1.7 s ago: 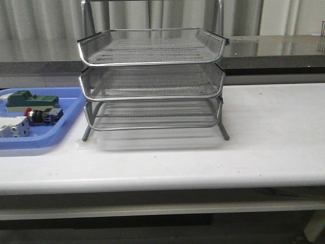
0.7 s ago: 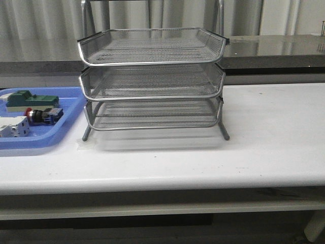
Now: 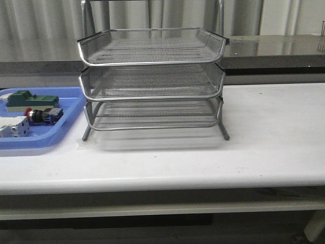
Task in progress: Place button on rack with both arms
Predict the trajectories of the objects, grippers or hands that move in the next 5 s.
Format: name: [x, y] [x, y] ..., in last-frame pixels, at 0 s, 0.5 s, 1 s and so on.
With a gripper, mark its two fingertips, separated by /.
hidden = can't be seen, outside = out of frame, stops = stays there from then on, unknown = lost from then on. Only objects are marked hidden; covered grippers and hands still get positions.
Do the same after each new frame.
silver mesh tray: [152, 81] [152, 81] [152, 81] [152, 81] [152, 81] [152, 81] [152, 81] [151, 82] [150, 86] [148, 94] [149, 96]
robot's right gripper: outside outside outside [298, 61]/[321, 78] [238, 63]/[256, 76] [206, 85]/[221, 98] [205, 92]/[216, 101] [203, 92]/[210, 99] [208, 103]/[215, 109] [213, 122]/[222, 129] [214, 123]/[224, 131]

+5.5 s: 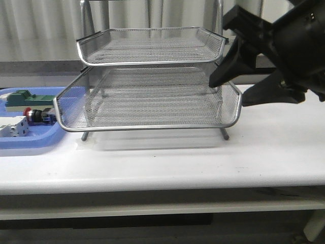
robot's right gripper: [213, 84]/[240, 101] [252, 76]/[281, 91] outside outside outside stops

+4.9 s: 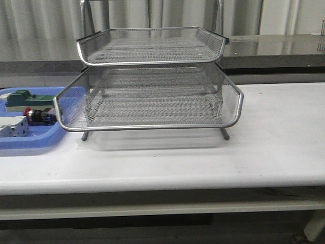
red push button switch: [44, 115] [44, 115] [44, 115] [44, 115] [44, 115] [44, 115] [44, 115] [43, 114] [42, 106] [36, 74] [21, 46]
robot's left gripper: outside outside [7, 44]/[24, 60] [30, 83]/[43, 97] [34, 100]/[46, 114] [39, 107]/[49, 122] [41, 113]/[51, 128] [44, 117]/[50, 126] [45, 107]/[49, 113] [39, 77]/[45, 81] [13, 51]/[20, 55]

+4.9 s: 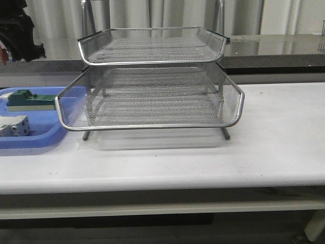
red push button switch: [22, 53] [17, 17] [67, 20] [126, 72] [145, 99] [146, 100] stops
robot's left gripper: [21, 56]/[28, 59] outside/[2, 21] [63, 19]/[69, 21] [144, 78]/[152, 84] [149, 103]/[157, 109] [149, 89]/[169, 102] [144, 65]/[166, 72] outside outside outside outside

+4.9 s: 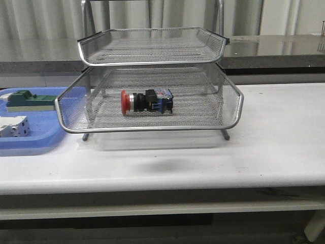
red push button switch: [147, 102] [147, 102] [147, 102] [147, 102] [147, 102] [147, 102] [147, 102] [147, 98] [149, 87] [150, 80] [150, 80]
silver mesh tray: [149, 98] [149, 98] [149, 98] [149, 98] [149, 98] [149, 98] [149, 98] [149, 95] [151, 87] [152, 81] [152, 81]
robot's right gripper: outside outside outside outside outside [271, 122]/[271, 122] [191, 169]/[191, 169] [168, 157]/[168, 157] [172, 131]/[172, 131] [177, 115]/[177, 115] [193, 85]/[193, 85]

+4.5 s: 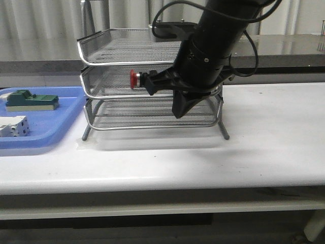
robot's right gripper: [176, 113]/[176, 113] [188, 92]/[188, 92] [274, 28]/[274, 28] outside outside outside outside outside outside outside outside

